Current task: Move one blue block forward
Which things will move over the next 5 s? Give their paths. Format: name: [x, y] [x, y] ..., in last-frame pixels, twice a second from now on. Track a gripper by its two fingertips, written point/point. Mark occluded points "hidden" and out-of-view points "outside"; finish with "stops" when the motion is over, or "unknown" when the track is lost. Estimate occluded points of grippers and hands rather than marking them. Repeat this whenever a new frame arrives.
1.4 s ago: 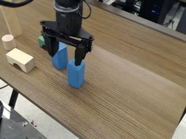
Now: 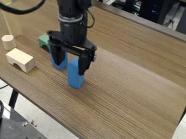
blue rectangular block: [76, 73] [76, 73] [76, 73] [75, 70] [74, 66] [75, 56] [92, 38] [115, 37] [120, 43] [117, 46] [115, 49]
black robot gripper: [58, 65]/[81, 75] [59, 72]/[81, 82] [62, 75]/[83, 84] [63, 71]/[83, 80] [62, 65]/[81, 73] [64, 56]/[81, 62] [83, 38]/[99, 43] [107, 36]/[123, 42] [111, 42]/[126, 49] [109, 45]/[123, 51] [107, 48]/[121, 54]

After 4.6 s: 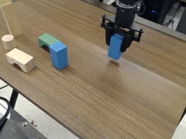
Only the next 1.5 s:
blue rectangular block: [116, 46] [115, 49] [113, 51] [112, 51]
black robot gripper: [108, 45]/[123, 52] [106, 48]/[121, 54] [103, 49]/[120, 57] [101, 46]/[120, 54]

